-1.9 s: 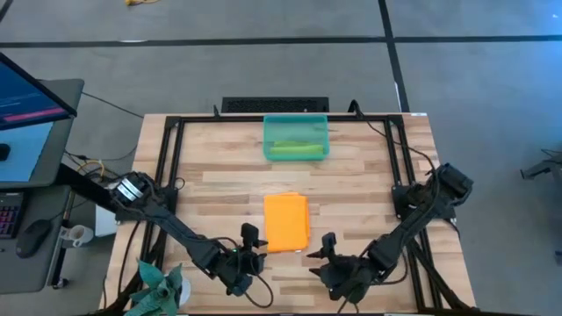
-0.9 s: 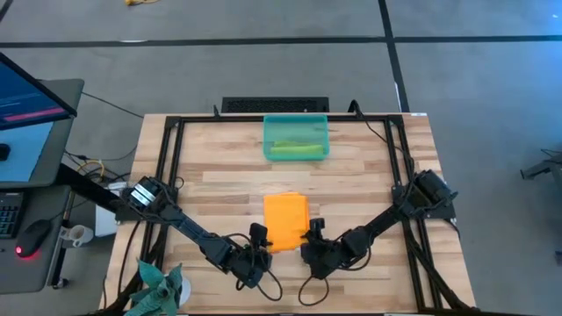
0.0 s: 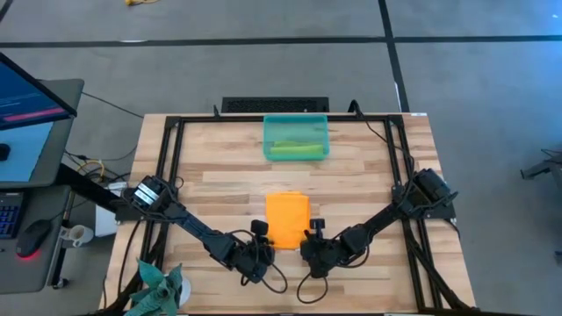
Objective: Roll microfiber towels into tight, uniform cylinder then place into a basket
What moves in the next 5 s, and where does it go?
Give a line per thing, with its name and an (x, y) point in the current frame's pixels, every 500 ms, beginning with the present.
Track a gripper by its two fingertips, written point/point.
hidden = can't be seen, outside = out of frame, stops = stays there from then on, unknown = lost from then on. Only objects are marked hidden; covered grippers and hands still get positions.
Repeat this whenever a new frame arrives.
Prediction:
orange microfiber towel: (288, 220) (289, 223) (291, 234) (291, 241) (291, 243) (292, 242) (292, 239) (292, 238) (292, 236) (295, 227) (300, 220)
robot's left gripper: (272, 240)/(271, 244) (272, 247)/(272, 248) (269, 254)/(269, 254) (268, 259)/(268, 259) (268, 262)/(268, 262) (271, 261)/(271, 261) (268, 251)/(268, 251) (268, 251)/(268, 251) (268, 246)/(268, 255) (260, 239)/(261, 248) (255, 233)/(257, 242)
robot's right gripper: (302, 246)/(302, 241) (303, 247)/(303, 247) (300, 266)/(300, 265) (300, 274)/(300, 274) (301, 279)/(301, 279) (305, 278)/(304, 273) (311, 258)/(311, 250) (306, 228)/(308, 221) (305, 226)/(307, 220) (309, 220)/(312, 214) (321, 220)/(325, 216)

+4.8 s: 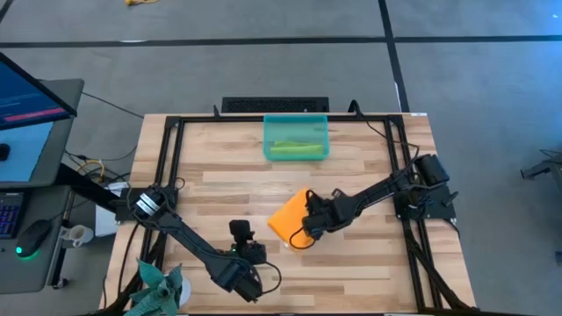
orange microfiber towel: (299, 219) (301, 221) (302, 224) (303, 227) (294, 205) (290, 196) (289, 197) (288, 206) (283, 219) (277, 226) (275, 226)
robot's left gripper: (254, 232)/(255, 241) (267, 238)/(269, 247) (285, 231)/(286, 240) (282, 224)/(281, 233) (276, 187)/(274, 195) (304, 199)/(305, 208) (297, 201)/(299, 209) (287, 220)/(285, 228) (274, 238)/(269, 245) (259, 235)/(258, 245) (249, 225)/(249, 233)
robot's right gripper: (320, 214)/(324, 209) (320, 224)/(324, 220) (329, 195)/(334, 190) (329, 195)/(334, 191) (328, 196)/(333, 191) (328, 196)/(333, 191) (328, 196)/(333, 191) (328, 196)/(333, 191) (328, 197)/(333, 192) (322, 202)/(326, 197) (318, 200)/(323, 195)

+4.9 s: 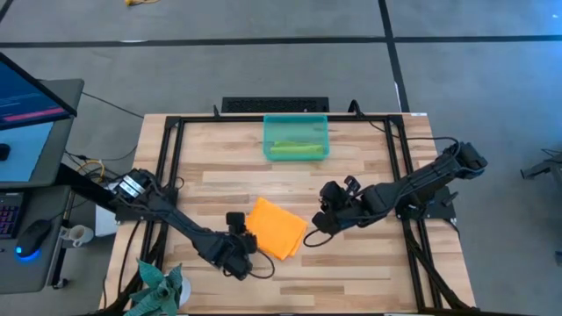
orange microfiber towel: (275, 228) (275, 219) (276, 218) (276, 218) (277, 214) (281, 208) stops
robot's left gripper: (249, 231)/(249, 240) (248, 202)/(250, 210) (250, 207)/(252, 215) (264, 223)/(266, 232) (269, 217)/(269, 225) (275, 210)/(274, 219) (260, 230)/(260, 239) (252, 250)/(251, 260) (253, 250)/(252, 260) (257, 242)/(257, 252) (261, 241)/(261, 250)
robot's right gripper: (318, 201)/(323, 195) (319, 200)/(324, 195) (320, 201)/(325, 196) (319, 202)/(324, 196) (319, 202)/(323, 196) (319, 202)/(323, 196) (318, 212)/(321, 206) (314, 238)/(314, 231) (311, 242)/(311, 236) (326, 220)/(327, 213) (323, 223)/(325, 216)

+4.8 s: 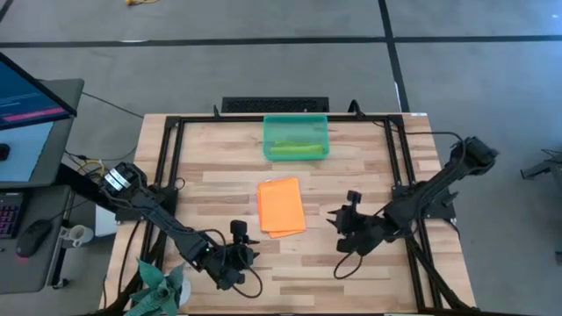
orange microfiber towel: (282, 207) (282, 207) (282, 207) (282, 207) (282, 207) (281, 208) (281, 208) (280, 216) (283, 231) (283, 237) (283, 244)
robot's left gripper: (260, 242)/(260, 252) (261, 241)/(261, 251) (261, 244)/(261, 255) (268, 235)/(268, 248) (271, 229)/(271, 241) (274, 225)/(274, 237) (273, 224)/(274, 233) (275, 236)/(275, 236) (270, 255)/(270, 256) (271, 261)/(271, 261) (268, 270)/(268, 270)
robot's right gripper: (326, 220)/(328, 213) (317, 225)/(318, 218) (309, 230)/(311, 220) (301, 239)/(301, 227) (300, 236)/(300, 224) (300, 233)/(300, 221) (299, 230)/(299, 223) (298, 236)/(298, 235) (300, 262)/(300, 262) (302, 266)/(302, 265) (304, 278)/(304, 277)

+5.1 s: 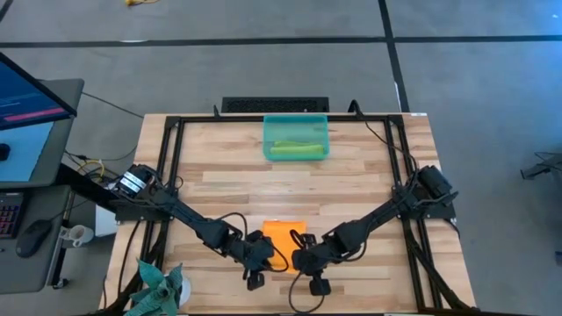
orange microfiber towel: (284, 247) (281, 244) (279, 241) (275, 234) (273, 234) (271, 234) stops
robot's left gripper: (268, 270)/(268, 270) (269, 261)/(269, 262) (269, 255)/(269, 255) (268, 252)/(268, 252) (265, 254)/(265, 254) (263, 252)/(263, 252) (258, 246)/(258, 246) (258, 240)/(260, 245) (256, 238)/(259, 247) (261, 242)/(263, 250) (260, 238)/(261, 246)
robot's right gripper: (303, 278)/(303, 278) (301, 266)/(301, 266) (302, 264)/(302, 263) (299, 255)/(299, 255) (286, 246)/(286, 245) (284, 239)/(284, 239) stops

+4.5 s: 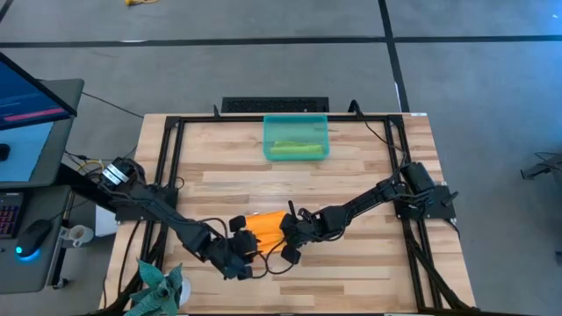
robot's left gripper: (261, 242)/(263, 250) (260, 238)/(261, 246) (253, 234)/(256, 241) (259, 241)/(261, 250) stops
robot's right gripper: (285, 239)/(285, 238) (285, 239)/(285, 238) (285, 239)/(285, 238) (285, 239)/(286, 238) (285, 239)/(285, 238) (286, 239)/(286, 238) (285, 241)/(287, 238) (286, 246)/(289, 235) (299, 235)/(303, 224) (310, 239)/(313, 227) (300, 239)/(303, 227)

